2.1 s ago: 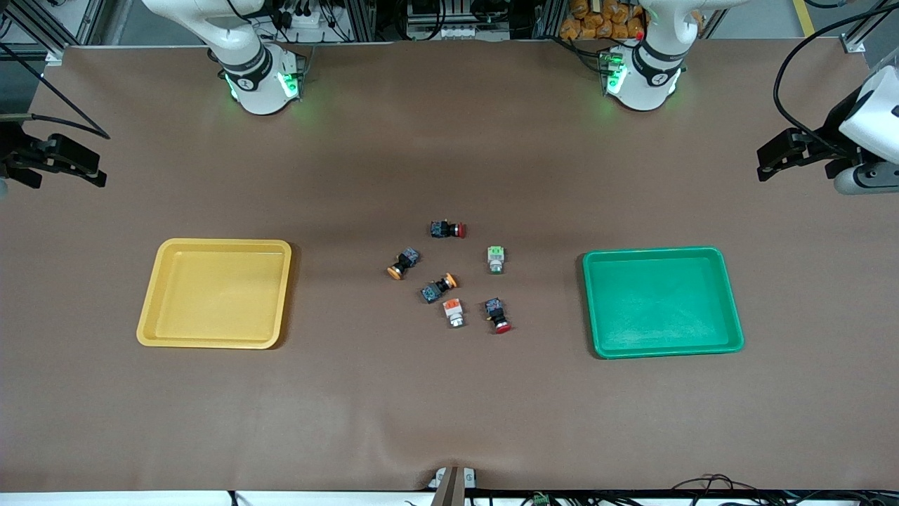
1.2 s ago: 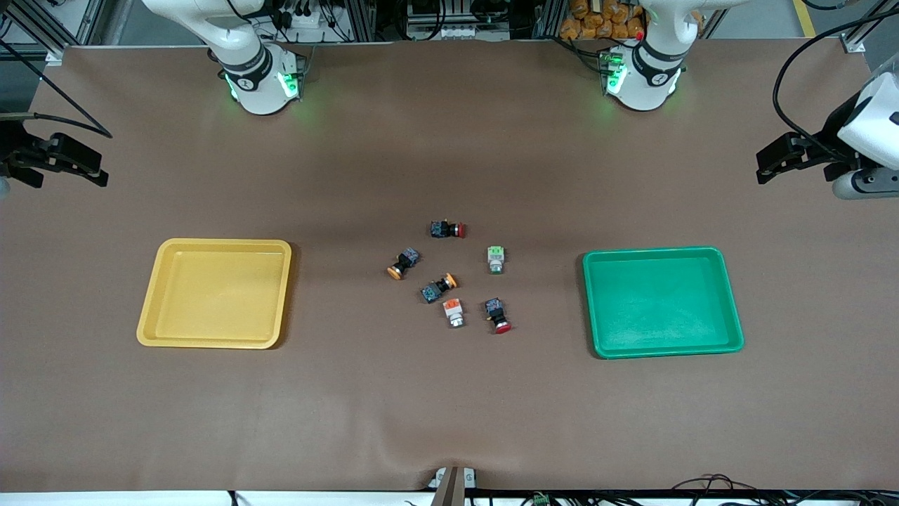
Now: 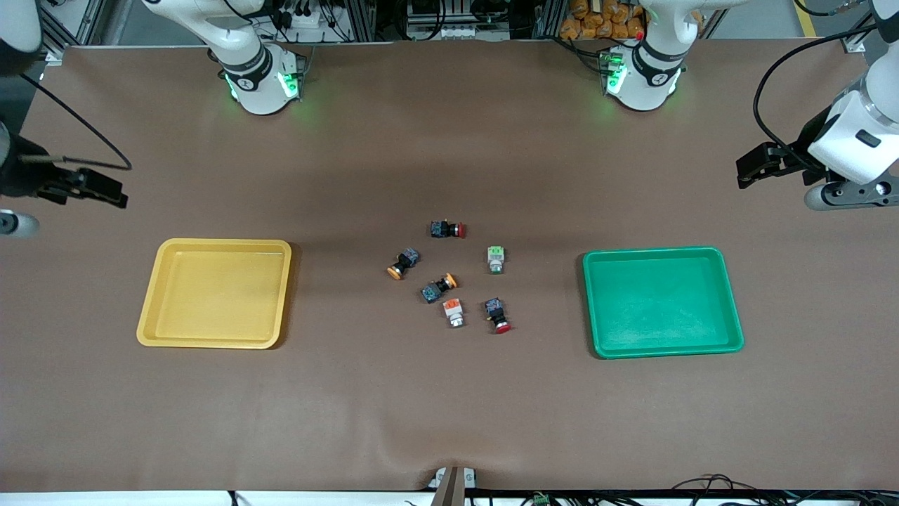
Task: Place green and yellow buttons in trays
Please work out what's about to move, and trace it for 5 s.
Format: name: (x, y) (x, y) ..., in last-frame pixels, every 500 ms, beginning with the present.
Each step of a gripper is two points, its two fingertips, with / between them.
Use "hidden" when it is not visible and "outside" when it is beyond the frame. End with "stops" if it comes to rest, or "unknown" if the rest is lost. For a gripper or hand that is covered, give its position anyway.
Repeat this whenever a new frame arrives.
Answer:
black button with yellow cap: (403, 263) (403, 263) (403, 263) (403, 263) (403, 263) (403, 263) (403, 263) (398, 262) (383, 262) (368, 261) (327, 267)
robot's left gripper: (742, 185)/(801, 181) (722, 187)/(781, 184) (690, 198)/(746, 196) (633, 215)/(683, 213) (565, 218)/(610, 214) (501, 230)/(540, 221) (481, 246)/(516, 237) (479, 254)/(513, 245) (486, 260)/(507, 255) (491, 274)/(506, 270) (555, 297)/(571, 291)
robot's right gripper: (70, 200)/(125, 203) (92, 218)/(143, 224) (115, 235)/(162, 247) (199, 244)/(242, 261) (258, 253)/(297, 270) (315, 251)/(346, 275) (358, 257)/(384, 283) (376, 253)/(399, 280) (384, 252)/(400, 271) (380, 258)/(387, 268) (311, 263)/(321, 272)

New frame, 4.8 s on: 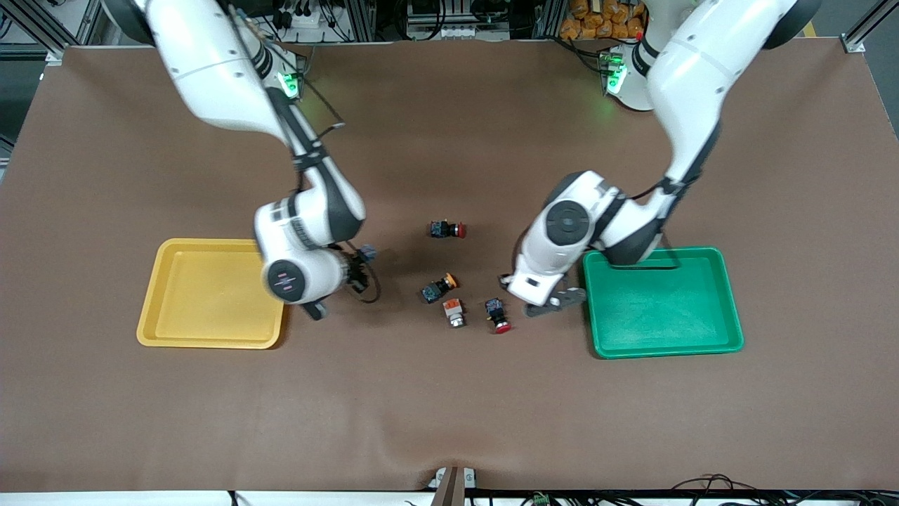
black button with yellow cap: (361, 260) (292, 273) (222, 286) (206, 291) (209, 292) (209, 292) hidden hidden hidden hidden hidden
robot's left gripper: (517, 288)/(533, 283) (586, 305)/(602, 298) (663, 316)/(680, 311) (675, 310)/(692, 304) (670, 319)/(706, 308) (626, 324)/(664, 313) (532, 321)/(569, 306) (471, 328)/(505, 313) (445, 324)/(479, 311) (436, 317)/(464, 307) (443, 316)/(458, 311)
robot's right gripper: (350, 257)/(359, 267) (261, 276)/(272, 283) (204, 294)/(216, 298) (198, 296)/(213, 300) (181, 303)/(214, 312) (197, 289)/(230, 305) (259, 279)/(289, 302) (286, 275)/(314, 300) (286, 275)/(314, 301) (291, 274)/(318, 300) (302, 275)/(328, 303)

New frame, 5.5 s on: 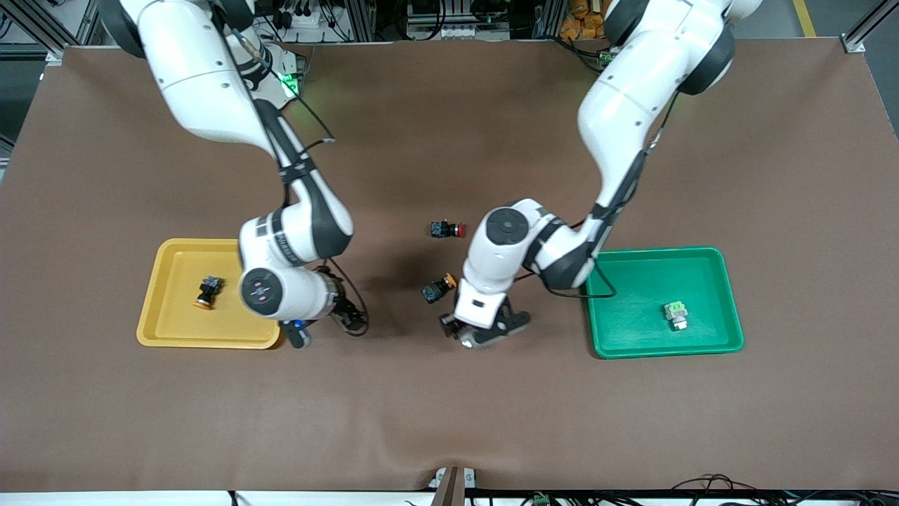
blue-black button with yellow cap: (438, 288) (430, 290) (422, 293) (413, 295) (342, 294) (272, 293) (254, 294) stops
robot's left gripper: (454, 336)/(469, 329) (534, 344)/(551, 336) (618, 323)/(635, 318) (617, 312)/(643, 306) (670, 332)/(712, 322) (708, 318)/(757, 305) (711, 291)/(761, 276) (726, 248)/(782, 235) (775, 209)/(835, 198) (787, 178)/(847, 169) (779, 173)/(837, 163)
robot's right gripper: (341, 283)/(362, 314) (407, 285)/(422, 317) (435, 281)/(445, 304) (406, 287)/(414, 302) (320, 285)/(333, 298) (256, 287)/(271, 295) (243, 293)/(258, 298) (241, 294)/(265, 302) (244, 310)/(280, 318) (210, 333)/(249, 344) (155, 308)/(196, 322)

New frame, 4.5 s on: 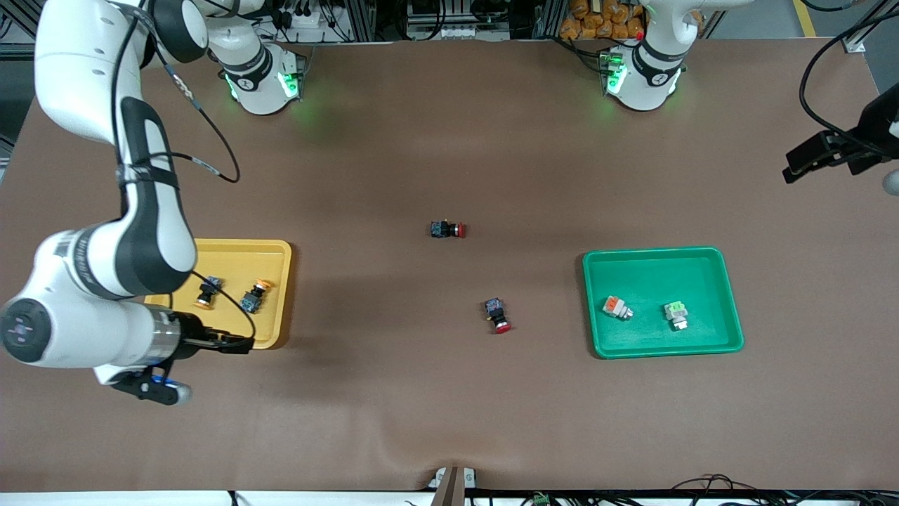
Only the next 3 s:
robot's right gripper: (212, 333)/(252, 343) (161, 310)/(201, 324) (103, 235)/(152, 245) (40, 157)/(103, 160) (75, 146)/(134, 149) (46, 159)/(111, 159) (51, 163)/(115, 163)

